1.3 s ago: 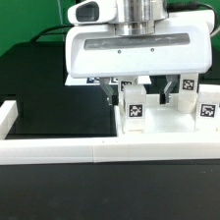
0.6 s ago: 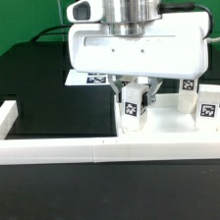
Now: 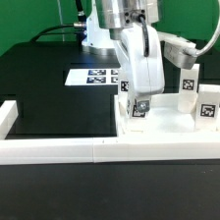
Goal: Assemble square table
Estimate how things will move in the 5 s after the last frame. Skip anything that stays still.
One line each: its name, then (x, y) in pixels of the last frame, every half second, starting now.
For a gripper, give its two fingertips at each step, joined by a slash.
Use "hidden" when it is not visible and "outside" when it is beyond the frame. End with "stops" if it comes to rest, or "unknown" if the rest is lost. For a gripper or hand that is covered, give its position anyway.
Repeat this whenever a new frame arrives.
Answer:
gripper: (139, 103)/(143, 109) (128, 105)/(157, 112) (114, 107)/(157, 109) (116, 108)/(153, 107) (124, 107)/(143, 108) (129, 104)/(138, 110) (130, 104)/(134, 110) (123, 106)/(158, 112) (115, 108)/(159, 107) (121, 108)/(148, 108) (125, 107)/(143, 109)

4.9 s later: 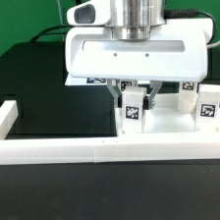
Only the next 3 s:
gripper: (125, 107)/(144, 109) (130, 106)/(141, 111) (134, 106)/(135, 113) (136, 105)/(134, 113) (137, 105)/(129, 112) (139, 103)/(125, 114) (160, 65)/(146, 75)

